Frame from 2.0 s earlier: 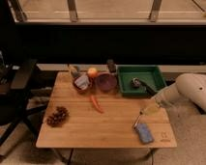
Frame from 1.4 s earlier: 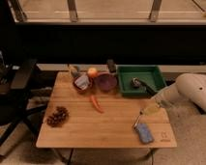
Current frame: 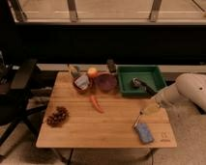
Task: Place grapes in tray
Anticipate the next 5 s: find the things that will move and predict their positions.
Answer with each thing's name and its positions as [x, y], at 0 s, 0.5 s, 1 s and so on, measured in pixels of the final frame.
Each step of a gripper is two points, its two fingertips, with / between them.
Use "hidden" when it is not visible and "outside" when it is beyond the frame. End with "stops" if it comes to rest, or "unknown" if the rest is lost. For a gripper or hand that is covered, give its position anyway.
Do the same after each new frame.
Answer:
robot's right gripper: [145, 113]/[153, 99] [145, 112]/[152, 99] [133, 110]/[140, 96] [115, 109]/[121, 96] [112, 110]/[118, 96] [109, 110]/[114, 96] [91, 112]/[94, 98] [78, 114]/[80, 100] [78, 114]/[80, 101] [69, 117]/[71, 103] [66, 117]/[68, 102]

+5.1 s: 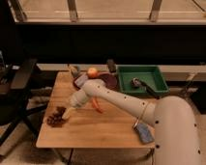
dark red grape bunch: [58, 117] [57, 117] [55, 117] [53, 121] [59, 120] [71, 119] [84, 118] [86, 118] [97, 116] [107, 115] [112, 114]
robot's right gripper: [64, 117]/[67, 102] [61, 118]/[63, 104] [56, 121]/[58, 110] [57, 118]/[57, 116] [63, 116]/[63, 115] [75, 114]/[75, 113] [90, 114]/[90, 113] [90, 114]/[90, 113] [95, 113]/[96, 112] [113, 110]/[114, 109] [116, 110]/[116, 109]

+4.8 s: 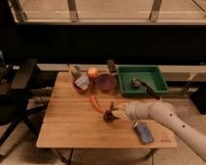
dark red grape bunch: [111, 114] [113, 113] [129, 112] [137, 109] [141, 107] [146, 97] [154, 80] [154, 77] [152, 71] [149, 62] [149, 64]
robot's right gripper: [115, 110]/[116, 109] [117, 109]/[118, 108] [133, 107]/[133, 106] [145, 104]/[146, 103] [144, 104]/[145, 103] [154, 94]/[155, 93] [159, 75]/[160, 75] [160, 71]/[161, 71] [161, 64]/[162, 63] [153, 58]/[159, 56] [147, 59]/[162, 55]

